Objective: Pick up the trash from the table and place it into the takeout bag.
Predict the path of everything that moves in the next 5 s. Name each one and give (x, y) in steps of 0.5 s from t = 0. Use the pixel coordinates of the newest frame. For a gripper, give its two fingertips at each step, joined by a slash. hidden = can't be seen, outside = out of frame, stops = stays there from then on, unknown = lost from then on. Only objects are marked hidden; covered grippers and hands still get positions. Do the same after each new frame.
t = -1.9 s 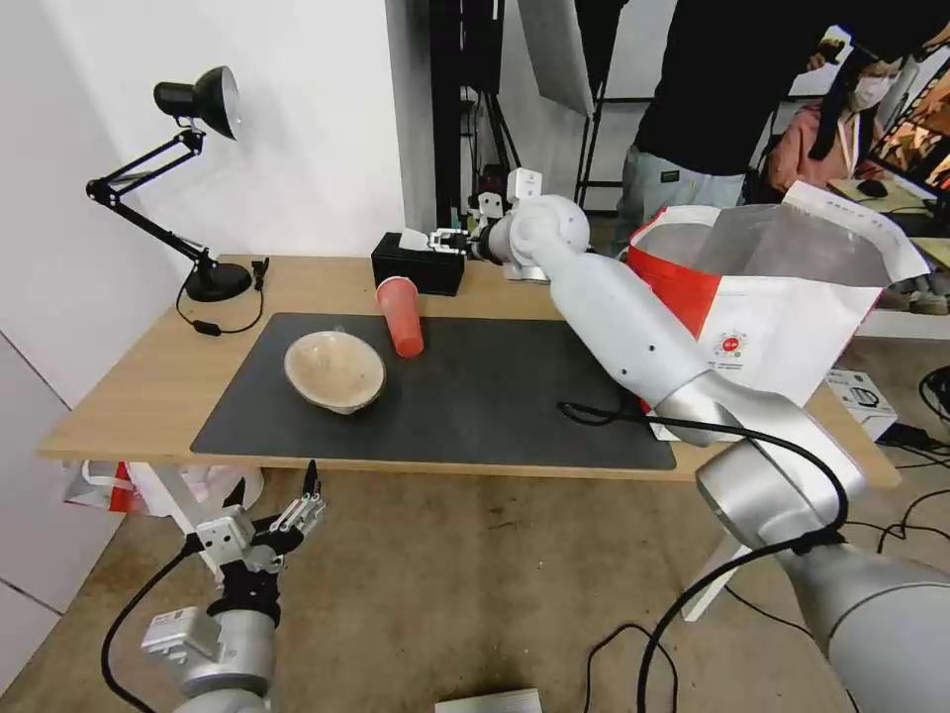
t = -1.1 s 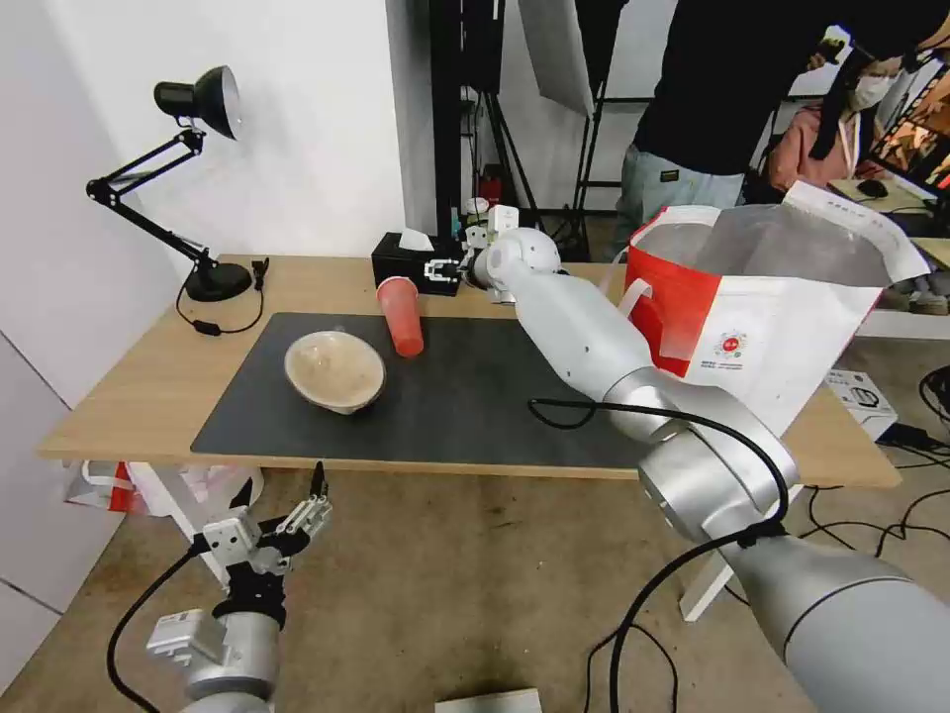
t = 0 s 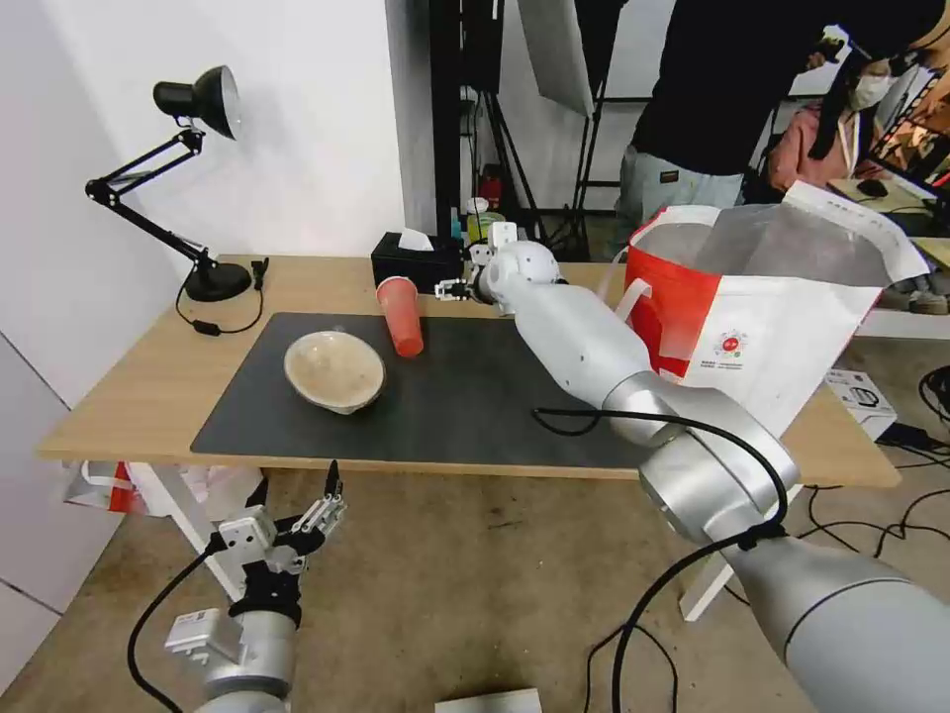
robot's left gripper: (265, 484)/(336, 464) (266, 483)/(337, 464) (269, 486)/(340, 466) (259, 503)/(330, 485) (247, 522)/(316, 504) (251, 525)/(319, 504) (251, 526)/(321, 505) (252, 529)/(322, 507) (255, 529)/(325, 507) (259, 528)/(328, 507) (266, 530)/(335, 510)
robot's right gripper: (486, 297)/(439, 296) (461, 292)/(413, 293) (433, 277)/(382, 282) (427, 286)/(373, 295) (470, 281)/(419, 287) (469, 283)/(418, 287) (460, 286)/(410, 289) (443, 292)/(394, 292) (450, 302)/(403, 303) (437, 314)/(389, 318) (438, 317)/(390, 322)

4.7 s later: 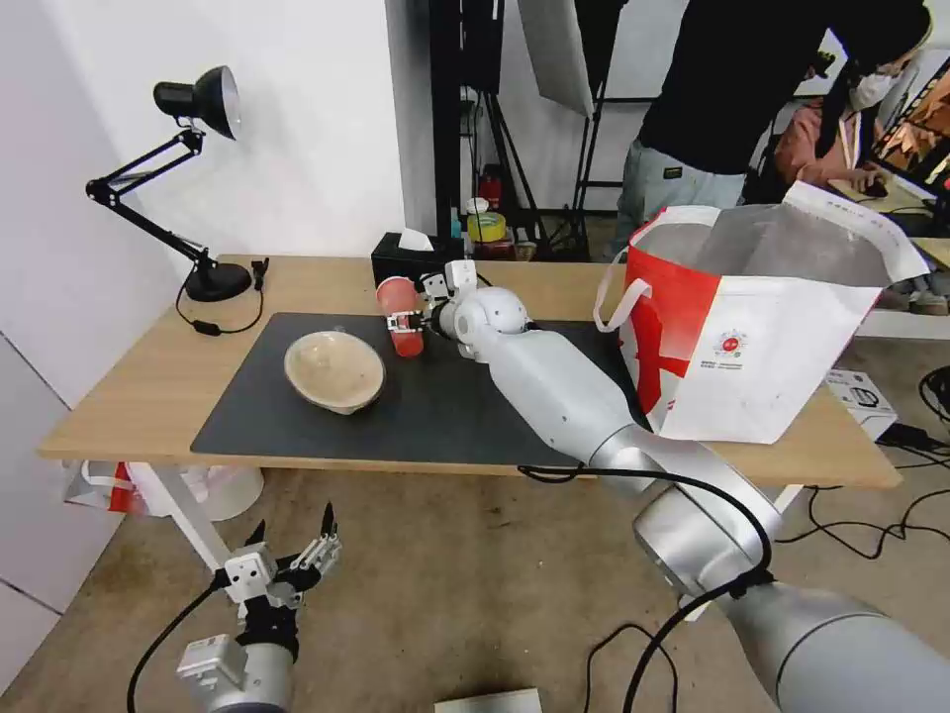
robot's left gripper: (262, 528)/(331, 507) (271, 531)/(339, 511) (284, 530)/(351, 511) (288, 529)/(354, 510) (290, 529)/(357, 510) (292, 530)/(359, 511) (296, 532)/(362, 513) (295, 532)/(361, 514) (297, 534)/(364, 516) stops
robot's right gripper: (435, 316)/(388, 321) (443, 319)/(396, 324) (451, 320)/(404, 324) (441, 316)/(394, 322) (442, 326)/(395, 332) (441, 327)/(394, 334) (442, 328)/(396, 335) (451, 334)/(405, 340) (450, 331)/(404, 337) (444, 333)/(413, 338) (440, 335)/(417, 338)

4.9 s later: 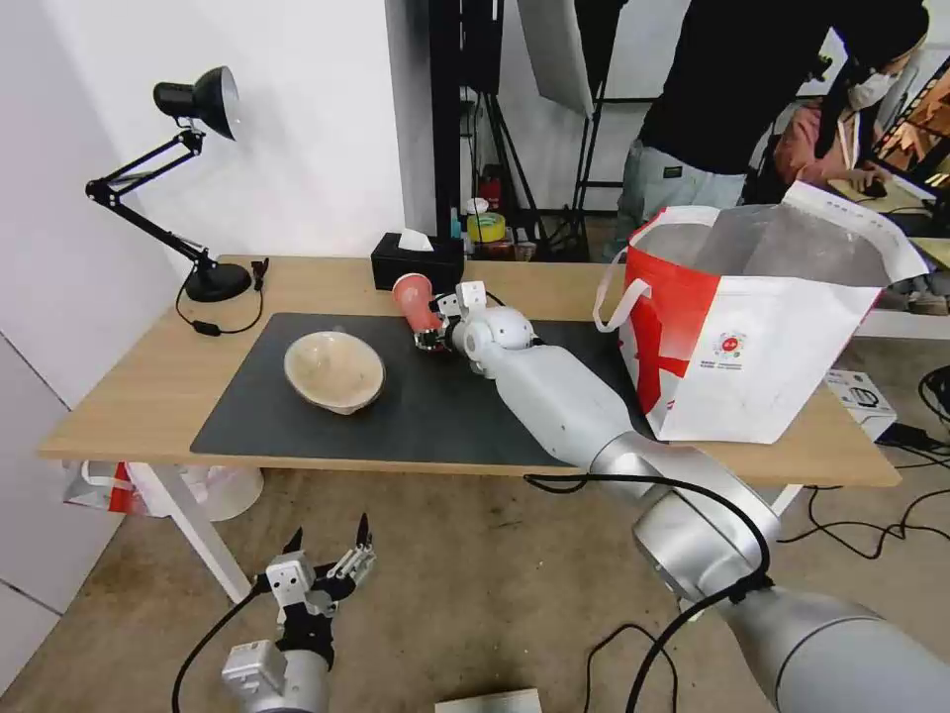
red plastic cup: (419, 309) (398, 295) (377, 280) (354, 262) (319, 227) (419, 153) (534, 89) (659, 65) (746, 94) (784, 150) (781, 193)
robot's left gripper: (300, 535)/(367, 518) (294, 534)/(361, 516) (285, 530)/(352, 512) (276, 528)/(345, 510) (272, 529)/(342, 511) (269, 529)/(339, 511) (281, 523)/(348, 506) (297, 521)/(363, 506) stops
robot's right gripper: (440, 335)/(417, 338) (432, 328)/(408, 332) (414, 321)/(389, 324) (375, 291)/(346, 295) (344, 264)/(311, 268) (445, 203)/(412, 200) (556, 140)/(524, 130) (645, 116)/(612, 105) (770, 166)/(735, 156) (794, 214)/(760, 204) (786, 242)/(755, 231)

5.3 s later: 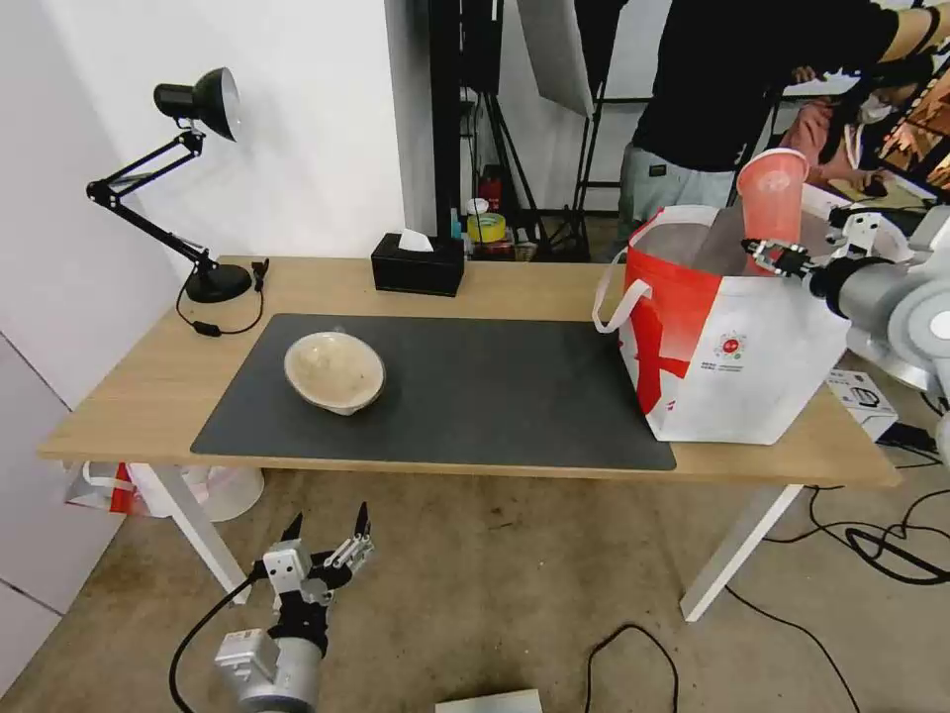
red plastic cup: (772, 209) (766, 206) (761, 202) (756, 198) (750, 175) (742, 196) (744, 202) (733, 209) (732, 226) hidden hidden
robot's right gripper: (778, 254)/(748, 243) (769, 258)/(740, 246) (764, 253)/(736, 240) (759, 238)/(731, 225) (755, 218)/(727, 205) (745, 241)/(717, 229) (749, 244)/(721, 232) (737, 253)/(710, 241) (743, 260)/(700, 242) (754, 256)/(699, 235) (770, 226)/(713, 205)

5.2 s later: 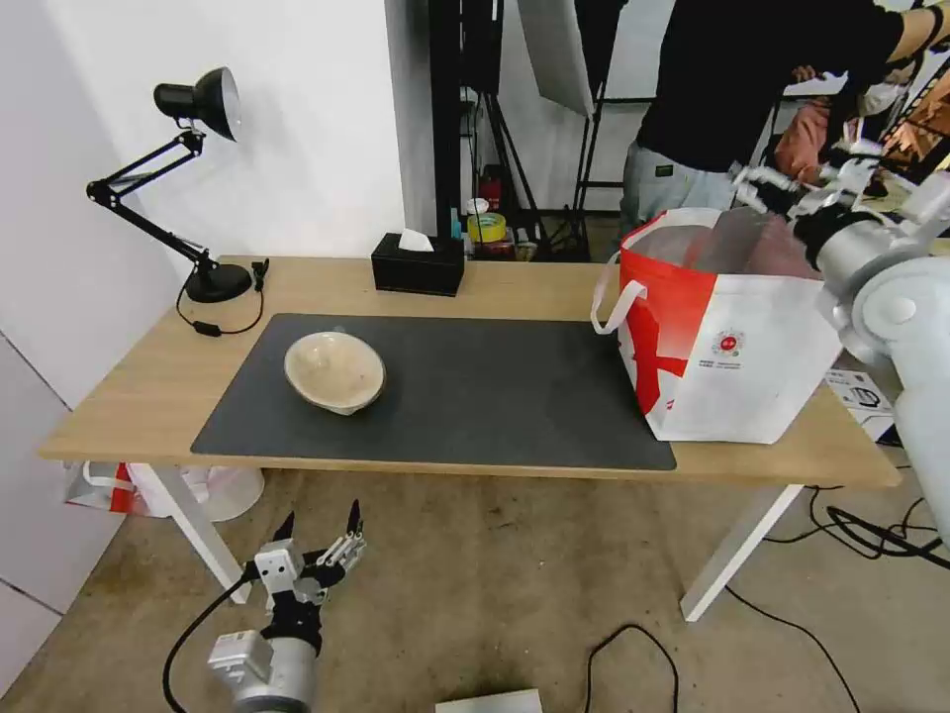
robot's left gripper: (291, 519)/(358, 504) (284, 511)/(352, 495) (277, 502)/(346, 486) (277, 499)/(347, 482) (277, 495)/(347, 479) (277, 494)/(347, 478) (277, 493)/(347, 477) (276, 493)/(346, 477) (268, 490)/(339, 471) (246, 451)/(315, 424) (343, 462)/(375, 414)
robot's right gripper: (787, 171)/(731, 150) (844, 79)/(770, 64) (768, 259)/(684, 256) (753, 347)/(664, 341) (722, 418)/(634, 408) (690, 459)/(606, 453) (681, 483)/(598, 479) stops

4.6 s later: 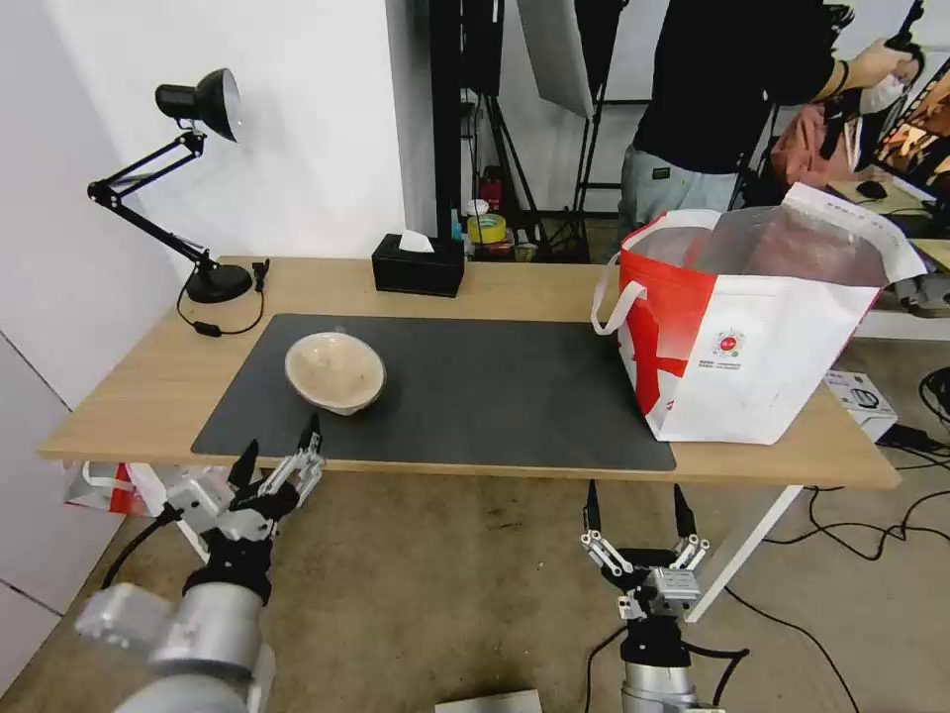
robot's left gripper: (257, 449)/(318, 416) (353, 457)/(381, 406) (330, 444)/(360, 393) (305, 426)/(337, 375) (266, 416)/(299, 365) (269, 424)/(302, 375) (257, 398)/(291, 349) (259, 382)/(290, 333) (279, 391)/(312, 344) (285, 393)/(318, 347) (302, 394)/(335, 349)

